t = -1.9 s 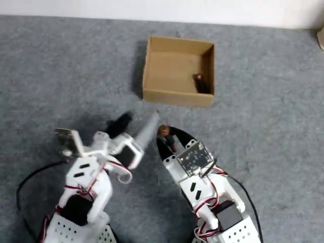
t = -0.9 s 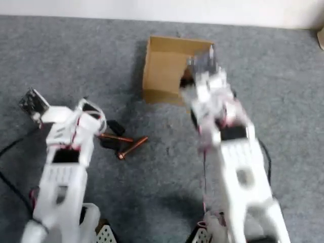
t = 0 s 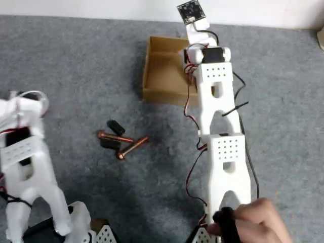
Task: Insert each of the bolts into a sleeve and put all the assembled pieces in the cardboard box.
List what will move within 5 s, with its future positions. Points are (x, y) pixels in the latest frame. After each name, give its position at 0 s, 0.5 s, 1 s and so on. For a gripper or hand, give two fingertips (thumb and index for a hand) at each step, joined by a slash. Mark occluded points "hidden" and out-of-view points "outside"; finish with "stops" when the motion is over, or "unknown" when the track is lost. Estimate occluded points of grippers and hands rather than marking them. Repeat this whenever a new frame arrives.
left gripper: (15, 104)/(19, 101) (40, 111)/(44, 108) (51, 118)/(55, 116) (53, 125)/(57, 123) (55, 132)/(59, 130) (55, 133)/(60, 131) (56, 133)/(61, 131) (54, 133)/(58, 131) (51, 134)/(55, 132) (50, 134)/(54, 132) (48, 134)/(52, 132)
right gripper: (186, 70)/(197, 66) (184, 64)/(199, 59) (166, 76)/(182, 69) (137, 99)/(153, 90) (109, 122)/(123, 111) (109, 133)/(123, 121) (110, 139)/(124, 127) (112, 141)/(125, 129) (113, 139)/(124, 129) (114, 137)/(124, 128) (116, 136)/(126, 127)

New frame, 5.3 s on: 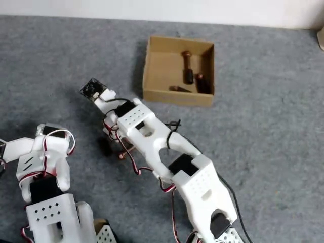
copper bolt: (121, 136) (123, 136) (132, 128) (159, 143) (175, 159) (177, 161) stops
black sleeve: hidden hidden hidden hidden hidden hidden hidden hidden hidden (206, 138) (227, 138)
left gripper: (48, 135)/(52, 133) (48, 135)/(52, 133) (48, 135)/(52, 133) (48, 135)/(52, 133) (48, 135)/(52, 133) (48, 135)/(52, 133) (48, 135)/(52, 133) (48, 135)/(52, 133) (52, 135)/(57, 132) (84, 136)/(89, 133) (137, 145)/(147, 142)
right gripper: (117, 135)/(127, 127) (118, 136)/(128, 127) (128, 129)/(138, 121) (156, 143)/(167, 136) (173, 157)/(184, 151) (176, 158)/(187, 153) (179, 158)/(190, 153) (182, 159)/(193, 154) (188, 155)/(199, 151) (203, 144)/(214, 141) (224, 143)/(235, 140)

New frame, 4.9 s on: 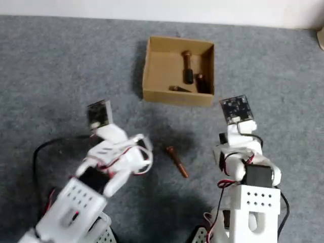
copper bolt: (177, 161) (177, 161) (177, 162) (175, 162) (175, 163) (173, 164) (175, 148) (150, 127) (134, 128) (136, 108) (143, 112)
black sleeve: (225, 138) (234, 138) (239, 140) (236, 146) (236, 147) (236, 147) (241, 138) (224, 140) (189, 140) (173, 134) (175, 133)
left gripper: (133, 144)/(142, 141) (154, 150)/(168, 145) (166, 153)/(182, 148) (163, 151)/(178, 146) (163, 157)/(176, 151) (167, 157)/(176, 155) (172, 139)/(180, 141) (150, 117)/(160, 123) (128, 118)/(141, 122) (125, 102)/(138, 99) (132, 106)/(144, 102)
right gripper: (222, 143)/(233, 140) (231, 143)/(242, 141) (235, 145)/(246, 143) (233, 150)/(244, 148) (232, 151)/(244, 149) (232, 151)/(244, 149) (236, 142)/(248, 140) (217, 143)/(230, 138) (182, 145)/(195, 136) (166, 140)/(178, 130) (168, 138)/(180, 129)

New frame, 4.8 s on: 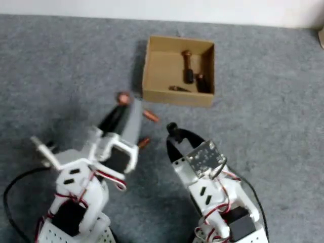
copper bolt: (138, 108) (151, 119) (152, 121) (153, 122) (151, 119) (150, 120) (159, 126) (170, 134) (175, 138) (175, 139) hidden
black sleeve: (175, 133) (175, 133) (171, 137) (169, 139) (168, 139) (165, 144) (168, 144) (173, 141) (176, 140) (176, 140) hidden
left gripper: (126, 102)/(139, 98) (141, 111)/(152, 107) (143, 112)/(153, 108) (143, 112)/(153, 108) (141, 109)/(151, 105) (141, 110)/(151, 106) (150, 117)/(160, 115) (161, 124)/(176, 127) (161, 124)/(179, 129) (155, 120)/(172, 123) (139, 116)/(155, 116)
right gripper: (168, 138)/(180, 129) (168, 138)/(180, 129) (164, 142)/(176, 133) (162, 144)/(174, 134) (161, 144)/(173, 135) (158, 149)/(171, 139) (160, 149)/(172, 139) (166, 145)/(179, 136) (169, 144)/(181, 134) (168, 145)/(181, 135) (172, 131)/(184, 122)

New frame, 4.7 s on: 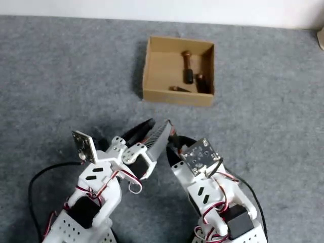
copper bolt: (175, 139) hidden hidden hidden hidden hidden (202, 76) stops
black sleeve: (176, 140) hidden hidden hidden hidden hidden hidden hidden hidden (206, 73) (206, 73)
copper bolt with black sleeve: (202, 85) hidden hidden hidden hidden hidden hidden hidden hidden (209, 88) (209, 88)
left gripper: (153, 119)/(169, 120) (130, 114)/(145, 113) (107, 109)/(121, 105) (89, 105)/(103, 99) (91, 105)/(105, 99) (91, 105)/(105, 99) (88, 106)/(102, 100) (75, 115)/(89, 108) (61, 123)/(76, 116) (50, 130)/(65, 123) (45, 131)/(60, 124)
right gripper: (168, 145)/(180, 136) (175, 121)/(187, 113) (182, 96)/(193, 90) (189, 76)/(199, 71) (192, 74)/(202, 70) (193, 74)/(204, 70) (190, 78)/(205, 73) (172, 110)/(183, 100) (154, 142)/(161, 126) (139, 167)/(141, 147) (132, 164)/(133, 144)
human hand: outside outside outside (247, 239)/(254, 231) (226, 229)/(232, 214) (232, 236)/(224, 218) outside outside outside outside outside

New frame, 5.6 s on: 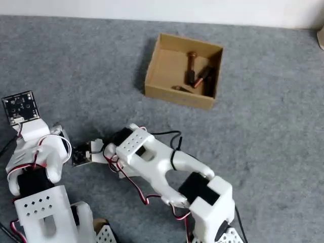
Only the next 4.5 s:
copper bolt: hidden hidden hidden hidden (193, 114) (209, 115) (209, 117) (217, 109) (206, 117) (191, 125)
black sleeve: hidden hidden hidden (104, 147) (104, 147) (105, 147) (105, 144) (117, 110) (144, 130) (173, 151)
left gripper: (45, 132)/(59, 125) (45, 132)/(59, 125) (44, 132)/(59, 124) (54, 133)/(70, 125) (81, 140)/(97, 131) (95, 145)/(109, 137) (99, 143)/(110, 141) (113, 105)/(125, 107) (145, 123)/(153, 130) (173, 144)/(180, 155)
right gripper: (129, 161)/(127, 144) (129, 154)/(127, 146) (133, 145)/(133, 138) (149, 126)/(153, 118) (183, 113)/(189, 106) (199, 114)/(204, 108) (198, 116)/(204, 110) (207, 107)/(218, 101) (199, 111)/(214, 106) (187, 120)/(201, 114)

